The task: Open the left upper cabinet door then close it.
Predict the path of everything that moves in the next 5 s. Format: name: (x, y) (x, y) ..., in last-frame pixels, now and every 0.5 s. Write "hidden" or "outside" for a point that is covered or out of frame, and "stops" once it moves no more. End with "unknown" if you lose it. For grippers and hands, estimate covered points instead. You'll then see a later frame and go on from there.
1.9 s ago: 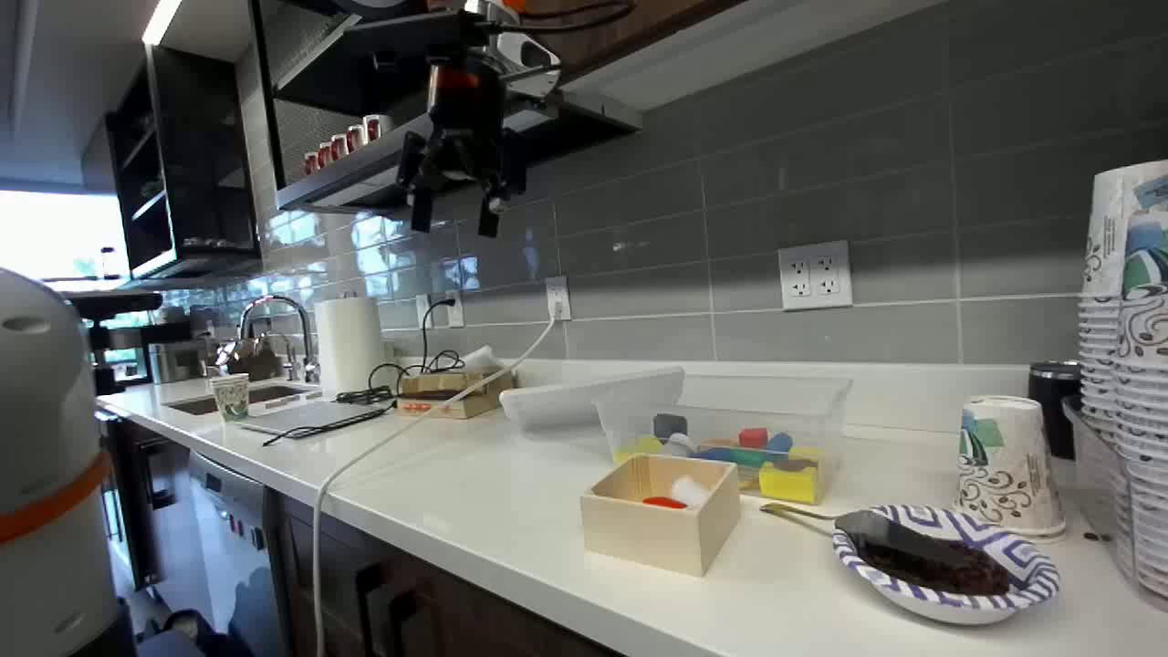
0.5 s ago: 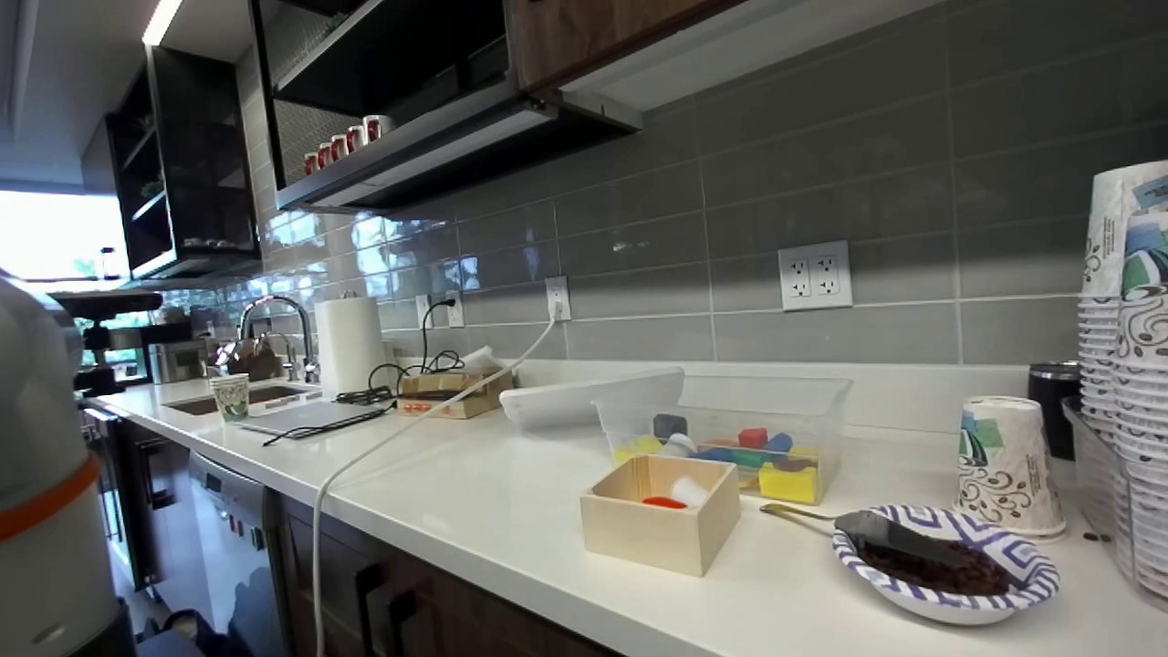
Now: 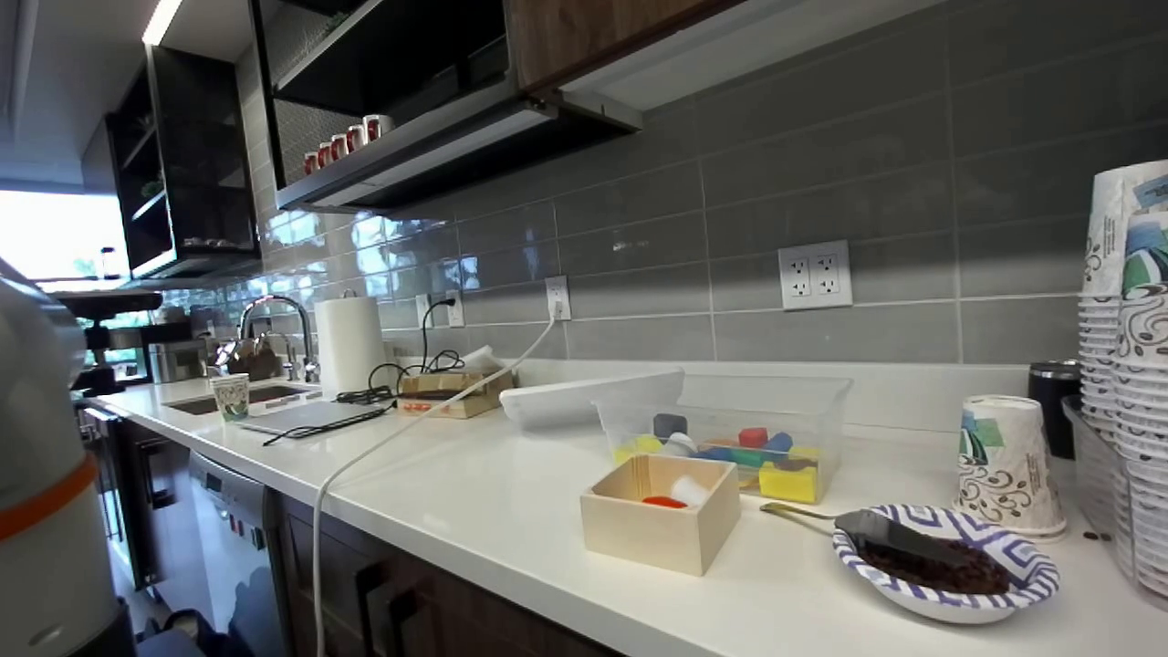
dark brown wooden cabinet door: (577, 29) (577, 29) (577, 29) (577, 29) (577, 29) (577, 29) (574, 29) (571, 29) (568, 29) (548, 29) (536, 30)

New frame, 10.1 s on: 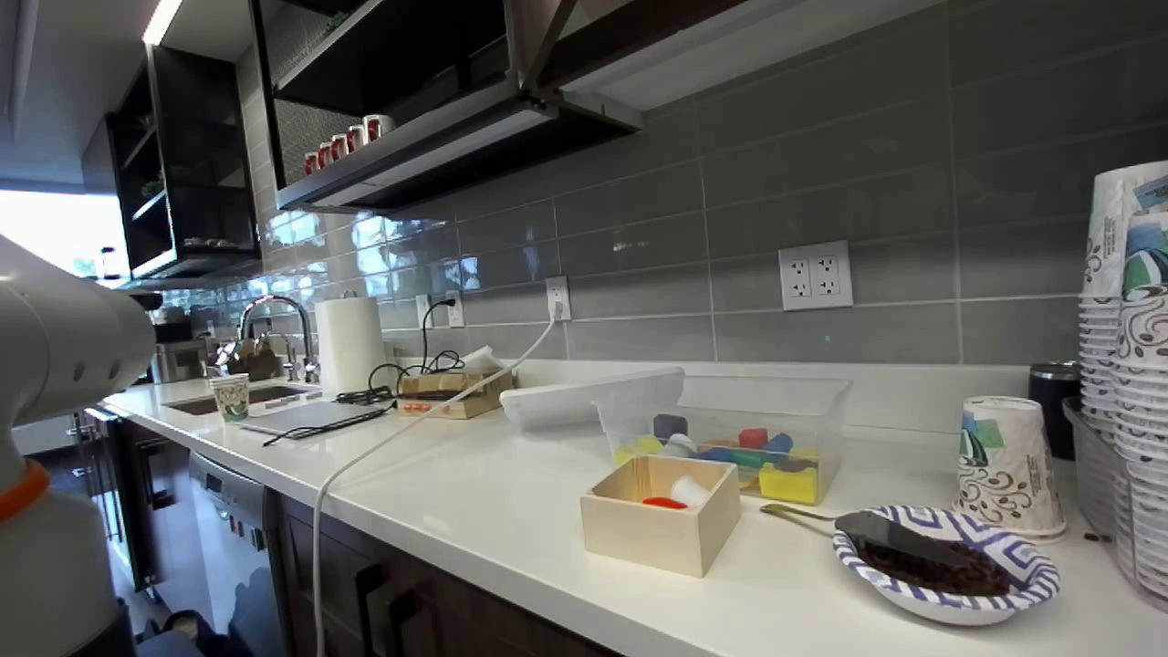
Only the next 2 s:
dark brown wooden cabinet door: (531, 31) (540, 29) (553, 29) (568, 29) (577, 29)

